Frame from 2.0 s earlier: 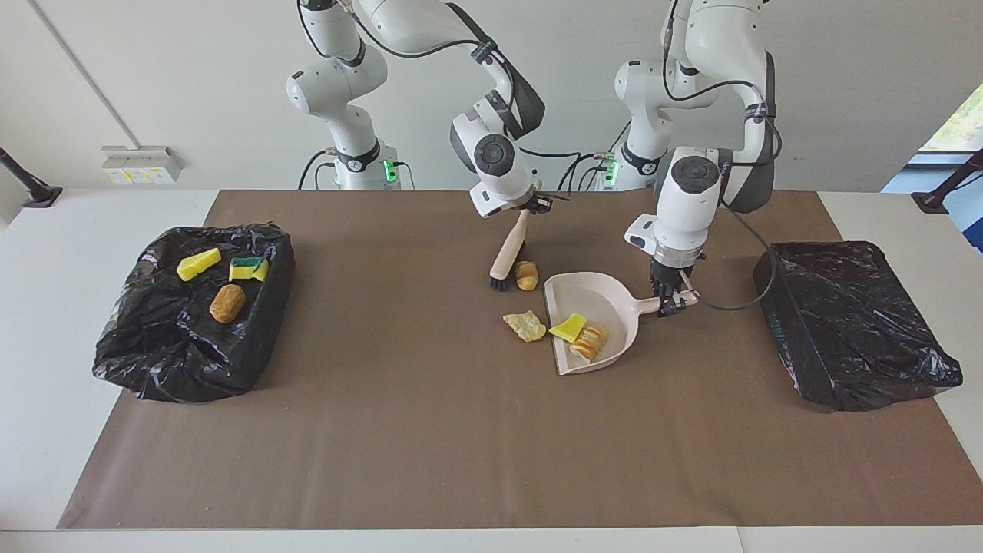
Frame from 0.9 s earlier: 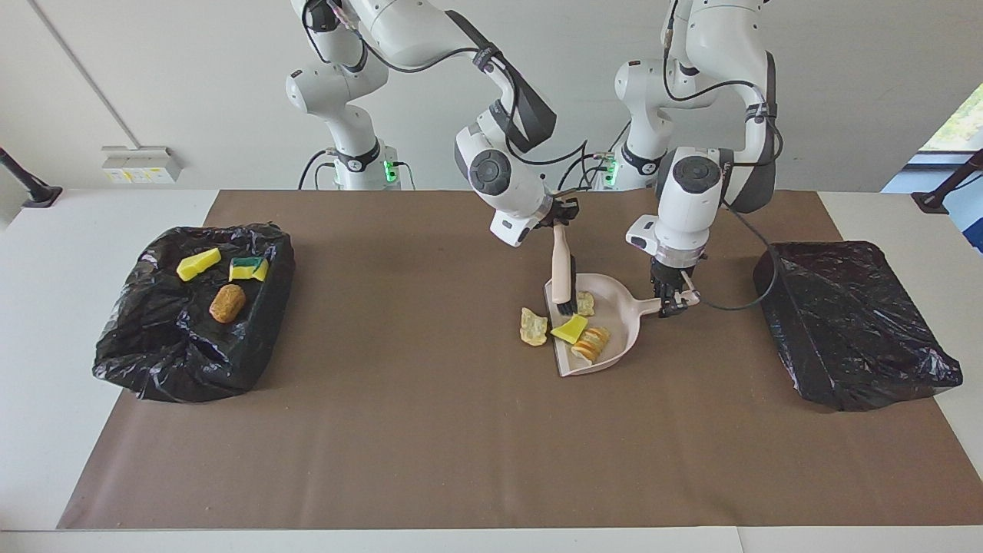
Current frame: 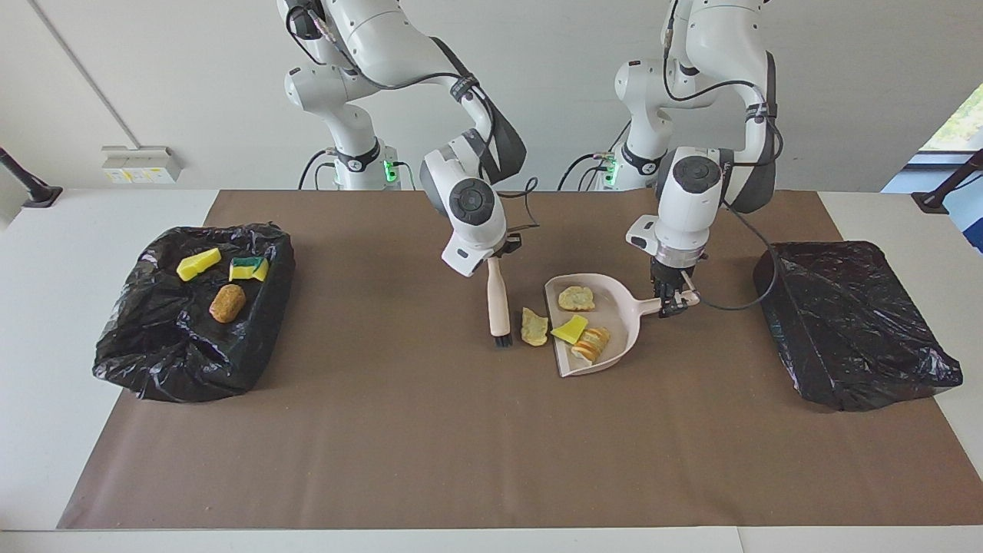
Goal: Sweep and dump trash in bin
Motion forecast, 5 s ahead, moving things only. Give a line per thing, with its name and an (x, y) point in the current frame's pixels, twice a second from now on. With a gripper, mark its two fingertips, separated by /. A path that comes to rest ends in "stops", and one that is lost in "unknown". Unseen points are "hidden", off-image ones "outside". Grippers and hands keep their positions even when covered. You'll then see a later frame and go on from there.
hand brush with beige handle: (498, 300) (552, 286) (548, 277) (516, 255) (495, 229) (486, 230) stops
pink dustpan: (599, 320) (599, 320) (599, 320) (612, 327) (652, 330) (750, 315) (854, 285) (916, 285) (924, 287) (925, 285) (938, 277)
round bread piece: (576, 296) (584, 292) (596, 295) (608, 301) (647, 303) (738, 285) (830, 254) (887, 252) (884, 255) (866, 257) (869, 253)
pastry piece with pale cut side: (533, 326) (572, 311) (588, 318) (601, 324) (641, 326) (739, 310) (843, 279) (905, 278) (903, 285) (877, 291) (838, 317)
yellow sponge piece: (570, 329) (599, 326) (609, 312) (626, 317) (667, 320) (766, 301) (867, 266) (928, 258) (925, 260) (901, 262) (901, 260)
striped croissant piece: (590, 344) (605, 347) (604, 346) (620, 351) (663, 355) (770, 340) (883, 308) (953, 303) (949, 306) (918, 311) (872, 323)
robot's left gripper: (659, 305)/(664, 316) (659, 306)/(664, 317) (659, 306)/(664, 317) (665, 309)/(671, 320) (713, 315)/(720, 326) (813, 287)/(825, 298) (922, 238)/(939, 248) outside outside outside outside
robot's right gripper: (486, 256)/(497, 254) (545, 246)/(555, 244) (537, 238)/(547, 235) (507, 212)/(517, 212) (484, 189)/(494, 189) (479, 199)/(488, 199) (470, 214)/(507, 212) (419, 233)/(465, 230) (344, 199)/(396, 194) (271, 153)/(328, 151) (246, 153)/(303, 150)

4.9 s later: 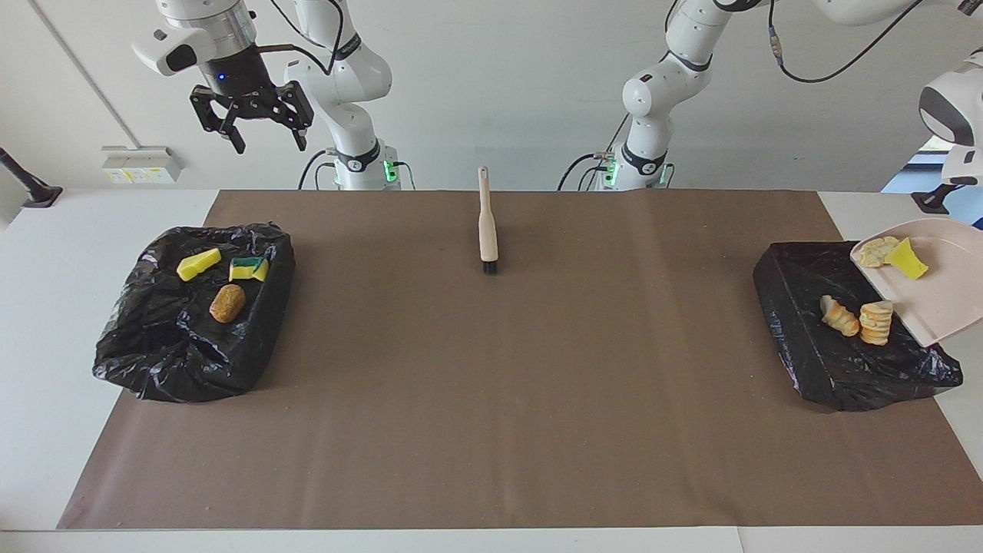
pink dustpan: (937, 278) (947, 268) (912, 276) (798, 311) (693, 339) (598, 372) (540, 391) (519, 391) (506, 390) stops
round bread piece: (875, 252) (826, 258) (796, 261) stops
yellow sponge piece: (906, 258) (870, 272) (848, 281) stops
striped croissant piece: (875, 321) (852, 338) (839, 349) stops
robot's left gripper: outside outside outside (874, 255)/(890, 266) (742, 274)/(759, 282) (610, 301)/(626, 306) (539, 323)/(555, 325) (498, 327)/(513, 327) (487, 329)/(502, 327) (482, 330)/(522, 328) (570, 310)/(620, 317)

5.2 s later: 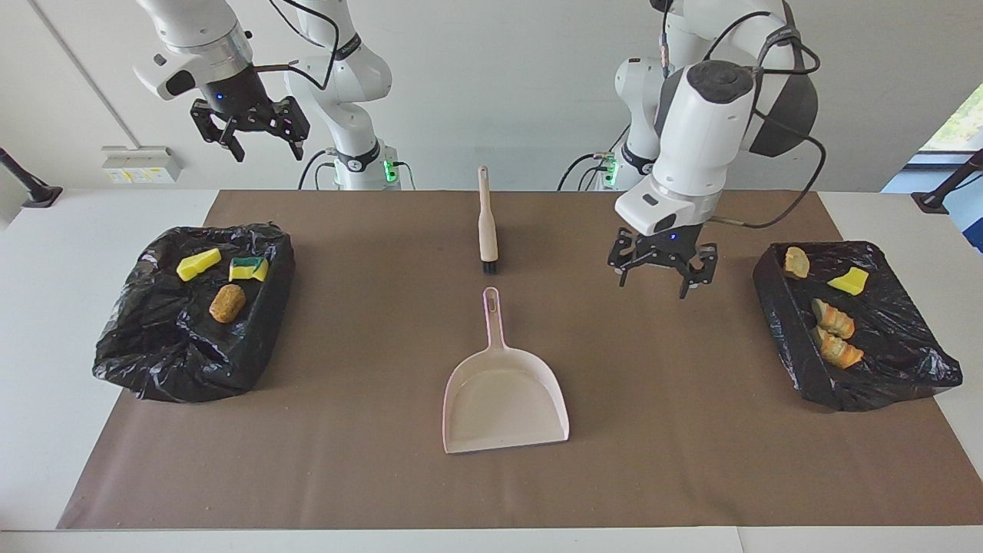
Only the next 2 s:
robot's left gripper: (627, 283)/(681, 294) (710, 235)/(770, 245) (738, 191)/(800, 201) (741, 169)/(801, 179) (752, 171)/(811, 179)

